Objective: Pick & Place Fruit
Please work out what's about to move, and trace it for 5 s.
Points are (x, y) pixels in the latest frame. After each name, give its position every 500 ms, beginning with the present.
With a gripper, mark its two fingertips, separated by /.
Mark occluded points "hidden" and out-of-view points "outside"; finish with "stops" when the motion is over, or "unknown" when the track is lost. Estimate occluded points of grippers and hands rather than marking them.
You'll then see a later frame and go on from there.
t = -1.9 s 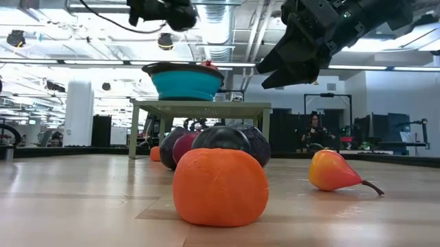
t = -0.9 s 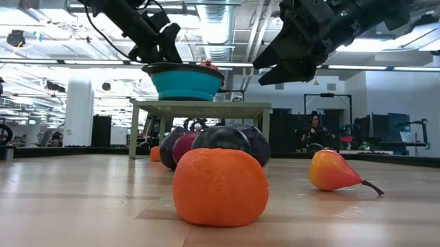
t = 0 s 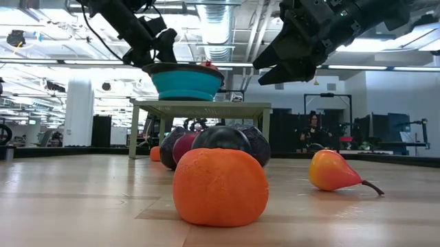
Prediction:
wrinkled dark purple fruit: (181, 149) (181, 149) (172, 149) (163, 149) (155, 149) (156, 149) (156, 149) hidden hidden hidden hidden
robot's left gripper: (163, 74)/(178, 70) (166, 31)/(175, 19) (171, 48)/(164, 30) (194, 132)/(208, 123) (175, 144)/(190, 136) (162, 126)/(158, 117) (167, 154)/(163, 156) (178, 109)/(182, 94) outside outside outside
robot's right gripper: (253, 66)/(258, 82) (252, 64)/(257, 81) (248, 56)/(254, 74) (249, 55)/(253, 73) (251, 53)/(255, 72) (251, 53)/(254, 72) (250, 52)/(254, 72) (251, 51)/(253, 68) (221, 6)/(232, 15) outside outside

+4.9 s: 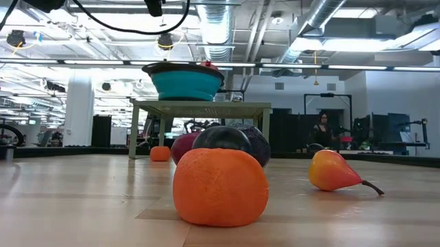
wrinkled dark purple fruit: hidden hidden hidden (222, 1) (203, 5) (188, 48) (184, 56) (181, 60) (177, 67) stops
robot's left gripper: outside outside outside (180, 24)/outside (151, 91)/(156, 84) (145, 117)/(152, 112) (147, 116)/(153, 111) (147, 116)/(154, 110) (148, 115)/(155, 109) (148, 115)/(155, 109) (142, 114)/(147, 104)
robot's right gripper: outside outside outside outside outside/(201, 4) (179, 53)/(186, 53) (175, 55)/(183, 56) (175, 55)/(184, 57) (175, 56)/(185, 58) (190, 30)/(196, 35) (241, 10)/(232, 22)

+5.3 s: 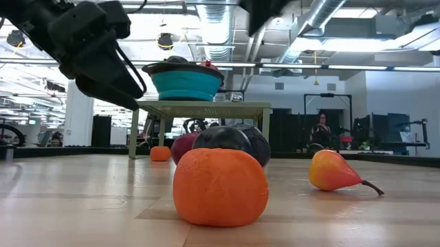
red-yellow pear: (334, 171) (334, 171) (334, 171) (332, 171) (346, 173) (345, 180) (330, 185) (396, 187) (411, 187) (392, 185) (374, 140)
robot's left gripper: (139, 108)/(143, 97) (143, 102)/(149, 90) (153, 72)/(158, 42) (154, 58)/(159, 21) (152, 54)/(155, 14) (142, 42)/outside (143, 41)/outside stops
robot's right gripper: (272, 15)/(250, 36) (379, 77)/(336, 105) (403, 174)/(371, 169) (367, 201)/(360, 194) (357, 198)/(356, 198) (337, 41)/(337, 42) outside outside/(342, 66) outside/(370, 169) (428, 180)/(351, 169) (424, 204)/(336, 184)

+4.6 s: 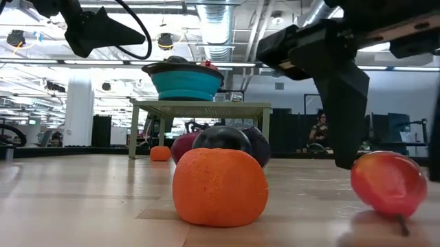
red-yellow pear: (388, 185) (371, 129) (353, 74) hidden hidden hidden hidden hidden (186, 1) (179, 25) (174, 56)
robot's left gripper: (145, 39)/outside (145, 39)/outside (144, 5)/outside outside outside outside outside outside outside (184, 26)/(184, 26) (184, 66)/(184, 66)
robot's right gripper: (430, 187)/(346, 172) (410, 201)/(338, 184) outside/(390, 200) outside/(223, 18) outside outside outside outside (210, 70)/(211, 102) (156, 48)/(165, 87) outside/(168, 37)

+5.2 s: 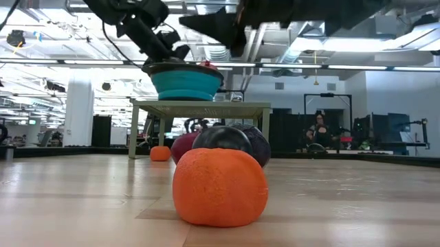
wrinkled dark purple fruit: (247, 147) (247, 147) (247, 147) (247, 147) (247, 147) (246, 147) (238, 95) (226, 29) (211, 33) (204, 54) (206, 60)
glossy black plum: (221, 153) (221, 153) (221, 153) (221, 153) (221, 153) (216, 153) (208, 154) stops
robot's left gripper: (184, 78)/(184, 78) (182, 79)/(184, 79) (174, 54)/(180, 52) (175, 19)/(177, 14) (161, 48)/(160, 42) (168, 61)/(167, 57) (173, 43)/(172, 38) (170, 13)/(167, 8) stops
robot's right gripper: outside/(179, 20) outside (209, 21)/(213, 50) (269, 48)/(262, 65) (271, 127)/(255, 127) (237, 166)/(231, 157) (239, 110)/(232, 119) (223, 18)/(221, 36) (196, 36)/(200, 32) (199, 69)/(203, 60) (199, 70)/(202, 57)

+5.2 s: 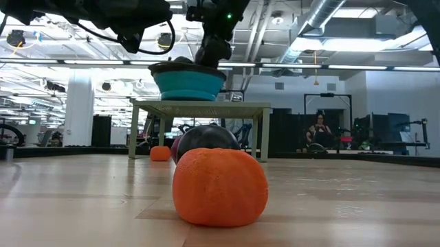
robot's left gripper: (172, 15)/(170, 9) (172, 15)/(170, 9) (172, 15)/(170, 9) (172, 15)/(170, 9) (172, 15)/(170, 9) (164, 6)/(161, 0) (130, 74)/(130, 73) (152, 132)/(161, 131) (158, 136)/(177, 133) (157, 143)/(176, 141) (156, 157)/(172, 157)
robot's right gripper: (200, 67)/(201, 54) (197, 63)/(197, 50) (214, 45)/(211, 40) (216, 50)/(216, 50) (211, 51)/(211, 51) (212, 18)/(212, 18) (221, 37)/(221, 37) (219, 56)/(219, 56) (214, 57)/(214, 57) stops

